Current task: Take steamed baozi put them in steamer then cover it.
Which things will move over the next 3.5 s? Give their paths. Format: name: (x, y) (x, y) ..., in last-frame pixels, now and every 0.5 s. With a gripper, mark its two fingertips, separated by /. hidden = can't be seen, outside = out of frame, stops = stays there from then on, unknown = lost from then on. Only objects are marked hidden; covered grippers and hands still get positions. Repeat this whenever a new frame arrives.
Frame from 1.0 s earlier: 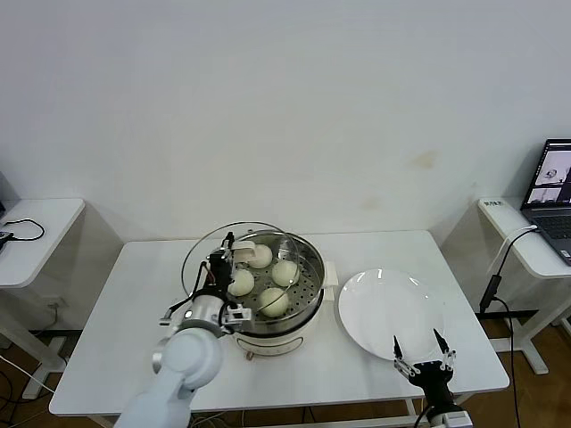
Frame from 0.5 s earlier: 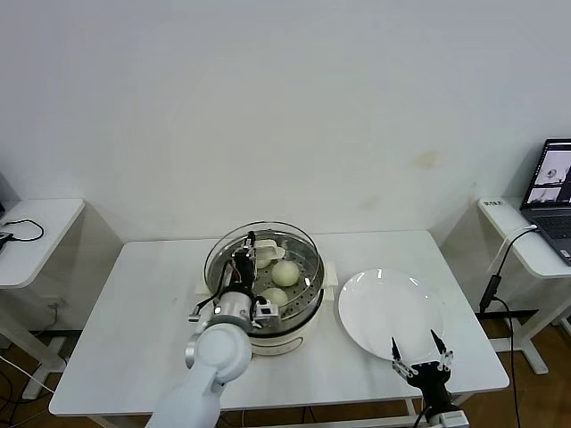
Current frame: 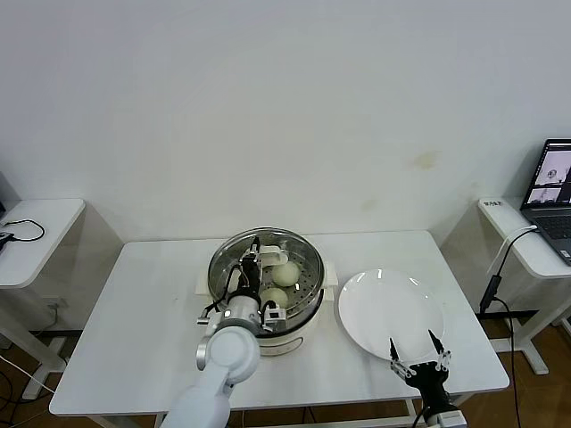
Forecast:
robot's left gripper: (259, 240)/(260, 243) (263, 244)/(263, 247) (264, 243)/(265, 246) (268, 242)/(269, 250) (262, 239)/(266, 263) (235, 255)/(252, 282) (152, 295)/(196, 308) (119, 332)/(163, 332)
robot's right gripper: (430, 331)/(393, 337) (427, 332)/(391, 339) (423, 333)/(387, 340) (421, 334)/(385, 341) (420, 336)/(384, 343) (421, 339)/(385, 347) (420, 339)/(384, 347) (414, 341)/(378, 351)

